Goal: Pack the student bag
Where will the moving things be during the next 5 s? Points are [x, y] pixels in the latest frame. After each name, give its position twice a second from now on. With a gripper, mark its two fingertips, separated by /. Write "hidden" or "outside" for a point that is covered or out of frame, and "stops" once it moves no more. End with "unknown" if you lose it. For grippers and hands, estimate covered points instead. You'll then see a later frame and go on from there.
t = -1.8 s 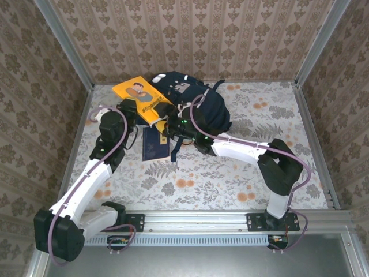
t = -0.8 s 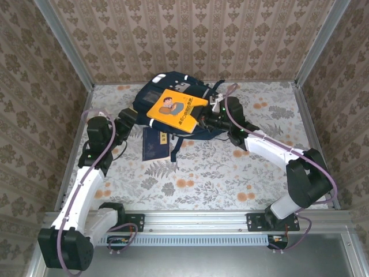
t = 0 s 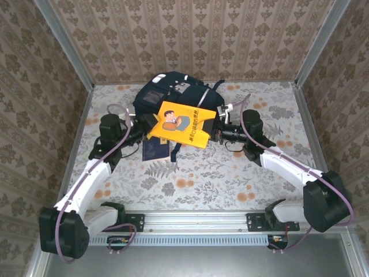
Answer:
yellow book with cartoon cover: [183, 124] [182, 124] [182, 123] [187, 120] [213, 115] [231, 118] [249, 121] [257, 123] [256, 124] [251, 120] [233, 112]
robot's left gripper: [156, 127]/[160, 119] [161, 123]/[161, 121] [159, 124]/[159, 122] [160, 123]/[161, 121] [171, 108]/[179, 104] [193, 94]/[204, 92] [202, 99]/[208, 97] [207, 103]/[213, 101] [206, 103]/[207, 103] [203, 91]/[203, 91] [195, 77]/[196, 77]
robot's right gripper: [197, 126]/[197, 128] [198, 123]/[199, 128] [200, 120]/[200, 125] [197, 123]/[197, 125] [233, 114]/[234, 116] [263, 121]/[264, 123] [264, 122]/[266, 124] [264, 125]/[266, 127] [263, 126]/[264, 128] [262, 125]/[263, 127] [244, 113]/[245, 115]

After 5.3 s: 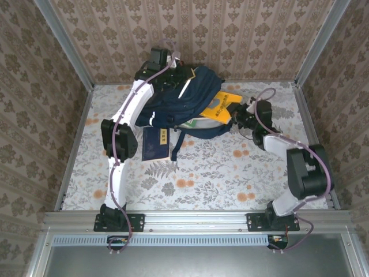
yellow book with cartoon cover: [219, 107] [195, 102] hidden hidden hidden hidden hidden hidden hidden hidden hidden
robot's left gripper: [195, 75]/[195, 75] [193, 73]/[193, 73] [189, 70]/[189, 70] [188, 69]/[188, 69] [187, 75]/[191, 70] [155, 107]/[161, 101] [139, 151]/[145, 143] [138, 157]/[143, 150] stops
robot's right gripper: [225, 107]/[225, 109] [188, 95]/[189, 96] [174, 96]/[183, 106] [192, 98]/[199, 109] [212, 101]/[223, 111] [193, 123]/[206, 126] [162, 146]/[174, 146] [160, 150]/[171, 150] [160, 149]/[166, 150] [160, 148]/[164, 149] [160, 148]/[162, 149]

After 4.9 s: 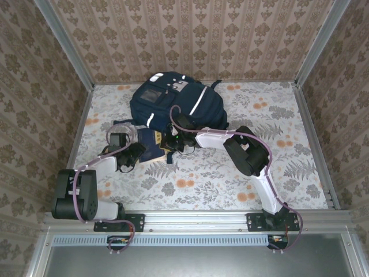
dark blue book with yellow label: [152, 145] [152, 152] [152, 153] [149, 152] [148, 148] [148, 141] [149, 136] [158, 133] [163, 133] stops
robot's left gripper: [138, 157]/[144, 150] [134, 161]/[140, 153] [140, 164]/[144, 156] [139, 155]/[139, 154] [140, 157]/[140, 155] [140, 143]/[140, 141] [140, 143]/[140, 142] [137, 144]/[142, 134] [145, 138]/[149, 129] [147, 130]/[148, 129] [142, 132]/[142, 131]
robot's right gripper: [161, 148]/[162, 148] [161, 155]/[162, 155] [161, 156]/[162, 156] [163, 148]/[173, 154] [161, 154]/[171, 166] [157, 145]/[165, 159] [158, 139]/[161, 145] [174, 125]/[175, 126] [179, 132]/[179, 133] [177, 128]/[179, 133] [173, 127]/[175, 135]

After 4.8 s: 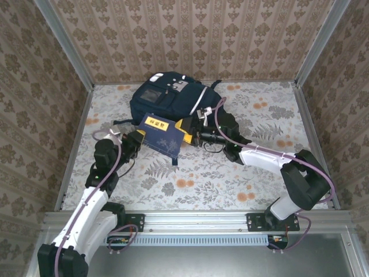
dark blue book with yellow label: [161, 135] [167, 131] [173, 126] [193, 114] [238, 114] [251, 120] [253, 121] [253, 121] [253, 121] [224, 113] [201, 110]
robot's left gripper: [143, 133]/[143, 132] [141, 130]/[141, 129] [142, 130]/[142, 128] [150, 121]/[155, 114] [186, 91]/[196, 89] [198, 99]/[205, 98] [203, 100]/[208, 100] [204, 101]/[204, 101] [191, 82]/[191, 82] [187, 82]/[187, 82] [185, 82]/[185, 82]
robot's right gripper: [176, 126]/[178, 134] [169, 130]/[172, 139] [169, 131]/[170, 134] [202, 114]/[203, 115] [249, 115]/[250, 116] [257, 122]/[258, 124] [257, 125]/[258, 127] [257, 124]/[257, 126] [258, 122]/[259, 123] [231, 114]/[232, 115] [200, 103]/[201, 104]

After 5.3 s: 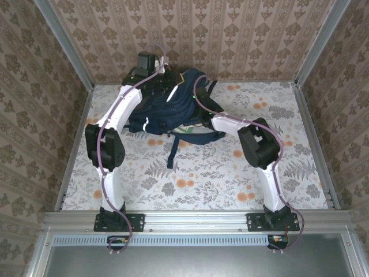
navy backpack: [174, 107] [169, 106] [169, 107] [175, 113] [175, 116] [167, 122] [157, 126] [157, 126] [157, 126] [165, 123] [180, 118]
robot's left gripper: [183, 80]/[183, 80] [174, 77]/[174, 77] [176, 81]/[176, 80] [189, 94]/[189, 94] [192, 104]/[192, 104] [186, 120]/[189, 119] [149, 119]/[157, 117] [131, 139]/[139, 134] [122, 148]/[129, 140] [143, 144]/[150, 139] [170, 136]/[176, 134]
robot's right gripper: [169, 104]/[172, 107] [171, 105]/[181, 113] [199, 114]/[211, 121] [217, 108]/[228, 114] [218, 115]/[218, 115] [209, 141]/[210, 142] [189, 149]/[202, 150] [202, 131]/[212, 134] [197, 122]/[205, 126] [197, 127]/[206, 130] [202, 126]/[212, 129]

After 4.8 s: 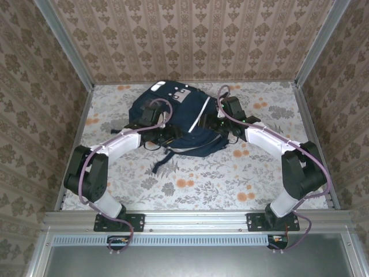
navy backpack: [178, 118] [180, 118] [180, 118] [180, 118] [180, 118] [180, 118] [180, 118] [179, 118] [175, 118] [170, 119] [165, 121]
robot's left gripper: [174, 138]/[180, 135] [168, 153]/[175, 153] [168, 154]/[175, 157] [171, 154]/[177, 157] [175, 154]/[175, 155] [176, 154]/[176, 154] [175, 157]/[175, 157] [175, 158]/[175, 158] [178, 160]/[178, 160] [184, 163]/[184, 163] [177, 165]/[177, 165]
robot's right gripper: [201, 123]/[211, 126] [201, 135]/[211, 137] [202, 137]/[212, 139] [202, 138]/[212, 139] [204, 138]/[213, 140] [216, 133]/[227, 136] [220, 131]/[232, 136] [222, 138]/[223, 139] [214, 143]/[214, 143] [203, 148]/[204, 149] [192, 150]/[202, 153]

